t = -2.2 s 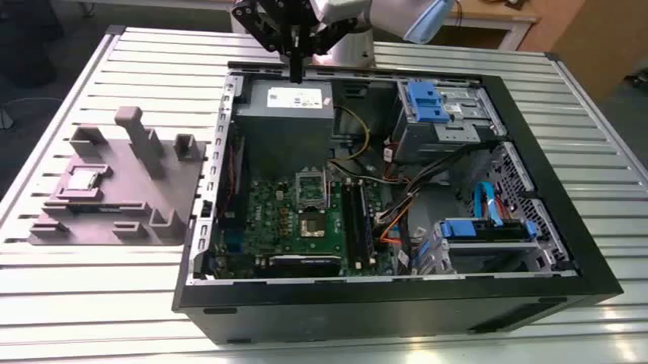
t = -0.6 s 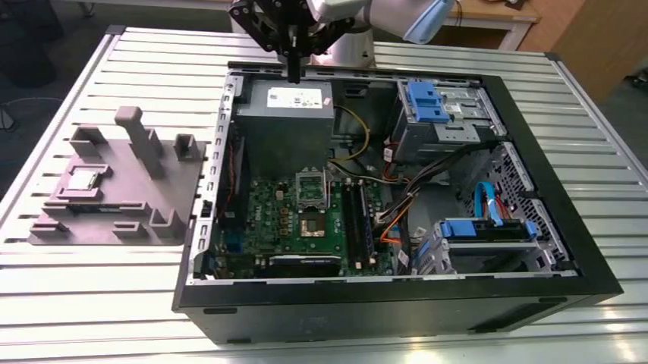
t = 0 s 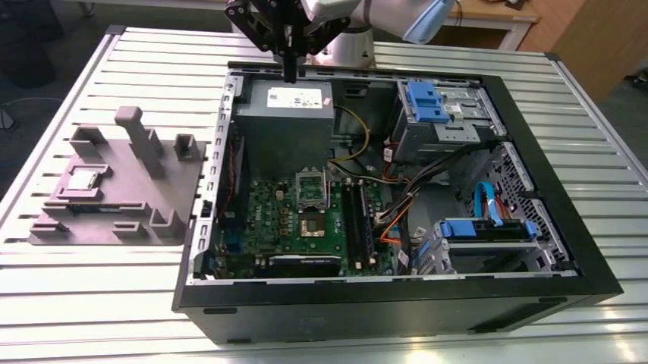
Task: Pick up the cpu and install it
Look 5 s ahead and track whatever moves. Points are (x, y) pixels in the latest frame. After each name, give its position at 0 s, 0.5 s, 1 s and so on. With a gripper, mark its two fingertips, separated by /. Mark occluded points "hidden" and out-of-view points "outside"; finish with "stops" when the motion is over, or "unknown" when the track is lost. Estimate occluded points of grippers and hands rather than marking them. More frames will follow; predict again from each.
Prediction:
gripper: (292, 83)/(292, 83) (291, 83)/(291, 83) (290, 83)/(290, 83) (288, 83)/(288, 83) (287, 83)/(287, 83) (286, 83)/(286, 83) (285, 83)/(285, 83) (284, 83)/(284, 83) (279, 83)/(279, 83) stops

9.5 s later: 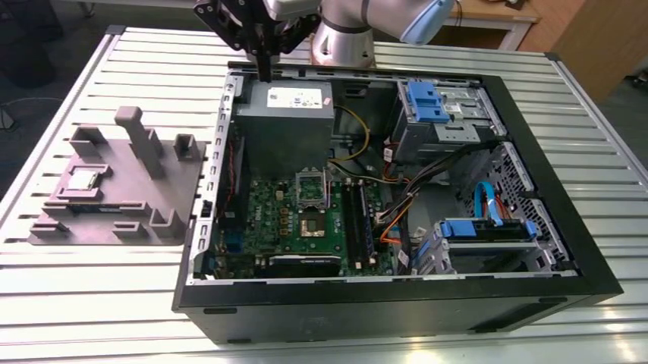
gripper: (268, 83)/(268, 83) (267, 83)/(267, 83) (262, 83)/(262, 83) (254, 83)/(254, 83) (253, 83)/(253, 83) (252, 83)/(252, 83) (251, 83)/(251, 83) (250, 83)/(250, 83) stops

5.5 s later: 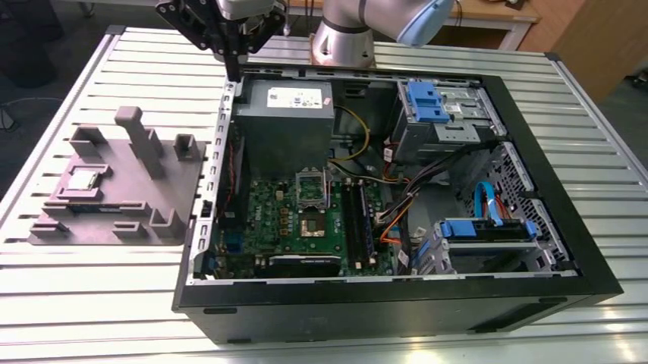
gripper: (242, 83)/(242, 83) (234, 84)/(234, 84) (231, 84)/(230, 84) (229, 84)/(229, 84) (226, 84)/(226, 84) (224, 84)/(224, 84) (222, 84)/(222, 84) (221, 84)/(221, 84) stops

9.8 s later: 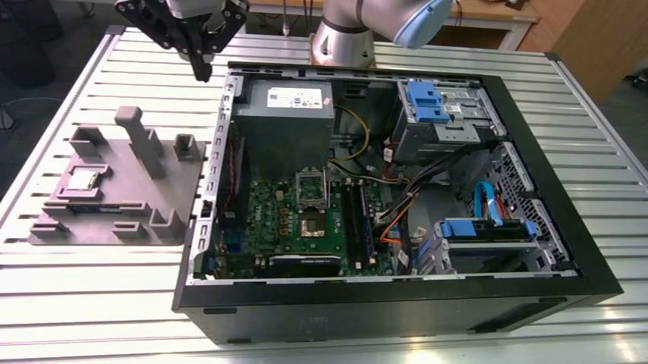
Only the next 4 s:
gripper: (207, 84)/(207, 84) (206, 84)/(206, 84) (200, 84)/(200, 84) (199, 84)/(199, 84) (198, 84)/(198, 84) (198, 84)/(197, 84) (197, 84)/(197, 84) (194, 84)/(194, 84) (189, 84)/(189, 84)

